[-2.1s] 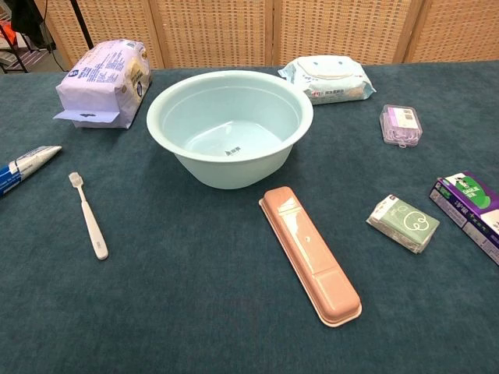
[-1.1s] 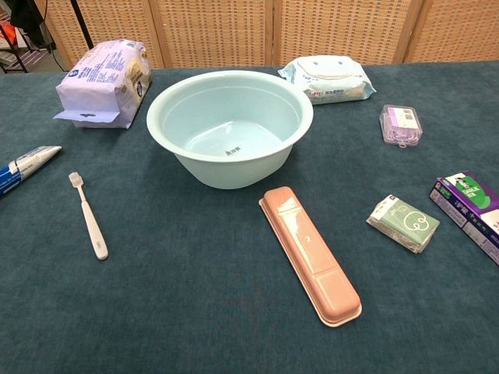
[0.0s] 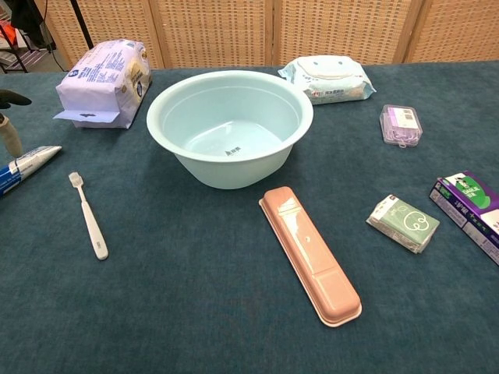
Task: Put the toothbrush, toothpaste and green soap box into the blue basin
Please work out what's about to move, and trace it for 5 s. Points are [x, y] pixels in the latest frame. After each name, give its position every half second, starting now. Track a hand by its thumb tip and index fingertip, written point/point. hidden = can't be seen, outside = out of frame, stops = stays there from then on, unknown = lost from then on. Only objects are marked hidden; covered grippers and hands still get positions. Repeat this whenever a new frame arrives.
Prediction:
white toothbrush: [89, 217] [89, 217] [89, 217] [89, 217] [89, 217] [89, 217] [87, 219] [86, 216] [91, 177] [112, 112] [167, 73]
left robot hand: [0, 181]/[17, 155] [30, 202]/[53, 181] [60, 206]/[82, 187] [67, 214]/[88, 199] [68, 215]/[88, 201] [73, 220]/[93, 206] [76, 220]/[91, 210] [78, 214]/[89, 208] [84, 178]/[95, 173] [105, 115]/[116, 109] [158, 73]/[168, 67]

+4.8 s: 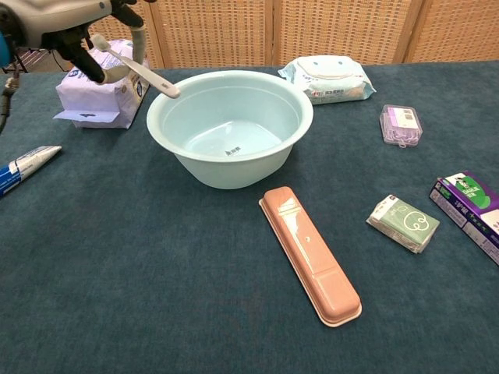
white toothbrush: [136, 67] [215, 81] [224, 149] stops
blue and white toothpaste tube: [12, 174] [12, 174] [12, 174] [12, 174] [12, 174] [12, 174] [12, 174] [12, 174] [12, 174] [19, 176] [41, 169]
left robot hand: [127, 69]/[138, 63] [203, 79]/[212, 73] [217, 104]/[242, 57] [137, 99]/[169, 46] outside outside outside outside outside outside [0, 230]/[48, 189]

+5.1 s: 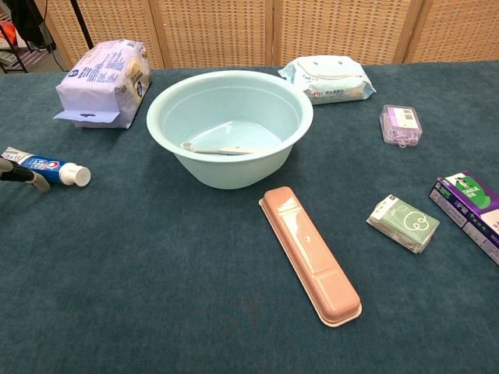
blue and white toothpaste tube: [46, 168] [43, 166] [42, 165] [42, 165] [43, 166] [43, 165] [41, 156] [48, 119] [75, 54] [146, 30] [208, 64]
left robot hand: [0, 230]/[48, 189] [0, 184]/[43, 140] [11, 174]/[53, 127] [27, 183]/[66, 142] [32, 182]/[62, 152] [37, 176]/[58, 153] [39, 166]/[55, 146] [45, 128]/[54, 110] [71, 65]/[75, 46] [141, 39]/[145, 20] [195, 59]/[204, 31]

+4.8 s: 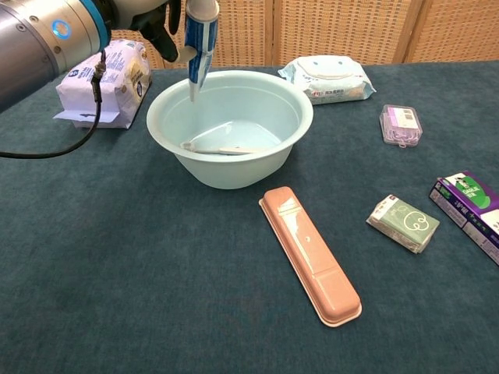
blue and white toothpaste tube: [200, 41] [219, 97] [233, 142] stops
left robot hand: [195, 51]/[199, 33] [195, 71]/[211, 29] [186, 87]/[211, 25] [28, 147]/[67, 94] outside outside outside outside outside outside outside
right robot hand: outside outside outside outside outside outside [426, 248]/[384, 153] [421, 264]/[383, 176] [406, 269]/[370, 188] [401, 269]/[369, 209] [408, 252]/[377, 202]

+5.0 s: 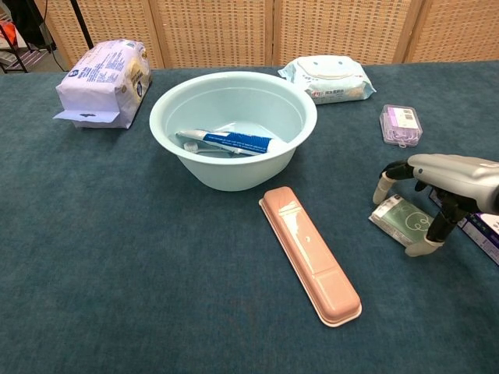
green soap box: [405, 223] [410, 221] [412, 209] [399, 169] [358, 121] [300, 99] [259, 107] [255, 125] stops
long purple carton: [480, 220] [486, 222] stops
right robot hand: [408, 252]/[377, 202] [414, 249]/[386, 201] [416, 236]/[390, 189] [403, 194]/[378, 149] [362, 144]/[339, 102] [304, 121]/[282, 81] [264, 125]/[240, 82] [275, 120]/[242, 65] [347, 122]/[311, 57] outside outside

